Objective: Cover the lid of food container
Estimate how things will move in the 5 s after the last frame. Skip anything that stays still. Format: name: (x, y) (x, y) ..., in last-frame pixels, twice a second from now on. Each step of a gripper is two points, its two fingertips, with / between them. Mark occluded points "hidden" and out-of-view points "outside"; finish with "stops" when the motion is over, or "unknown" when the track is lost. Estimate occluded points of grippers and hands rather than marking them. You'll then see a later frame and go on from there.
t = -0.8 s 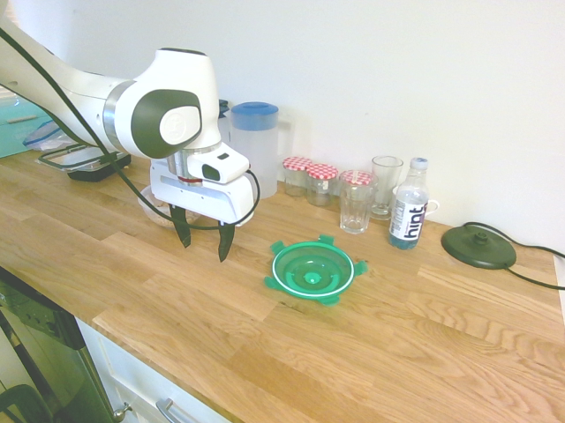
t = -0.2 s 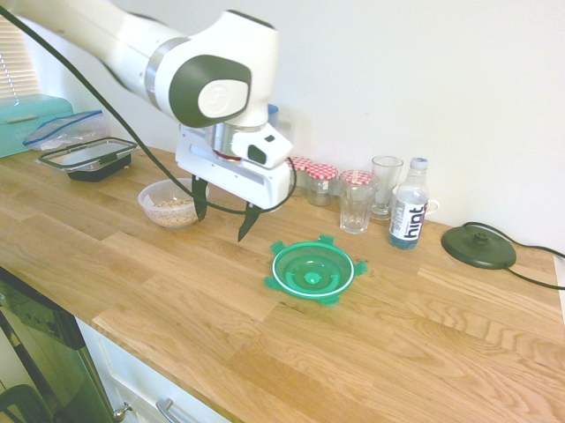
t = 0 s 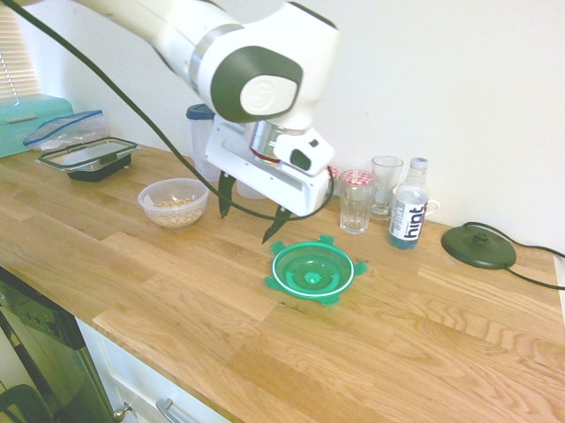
green container lid: (313, 270) (313, 270) (313, 270) (313, 270) (313, 270) (312, 269) (314, 258) (317, 241) (320, 224) (319, 207) (318, 189)
gripper: (263, 239)/(227, 216) (329, 268)/(296, 236) (366, 291)/(336, 254) (345, 295)/(320, 258) (340, 295)/(319, 258) (332, 294)/(317, 266) (324, 290)/(315, 274) (321, 280)/(319, 277) (343, 237)/(341, 235) (393, 199)/(391, 198) (368, 140)/(366, 141)

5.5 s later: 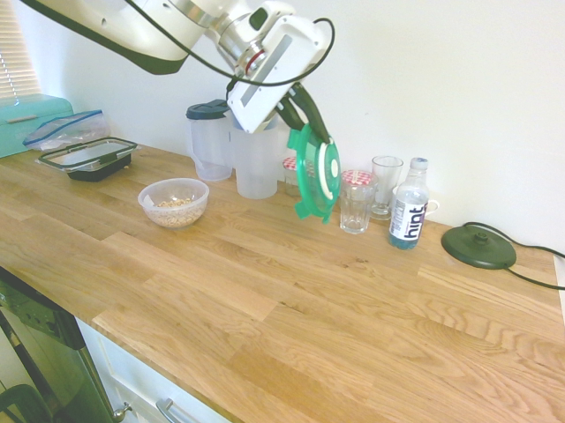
green container lid: (316, 173) (274, 166) (232, 159) (192, 153) (175, 157) (168, 164) (171, 174) (171, 177) (165, 180) (159, 185) (157, 189)
clear plastic bowl of oats: (174, 204) (174, 204) (174, 204) (174, 204) (174, 204) (174, 204) (173, 204) (170, 204) (165, 203) (160, 203) (158, 203)
gripper: (323, 138)/(321, 140) (276, 131)/(275, 132) (213, 116)/(212, 117) (178, 131)/(178, 132) (156, 134)/(156, 135) (155, 142)/(155, 144) (155, 153)/(155, 155) (154, 158)/(154, 159) (152, 160)/(152, 161) (137, 168)/(138, 177) (118, 163)/(115, 183)

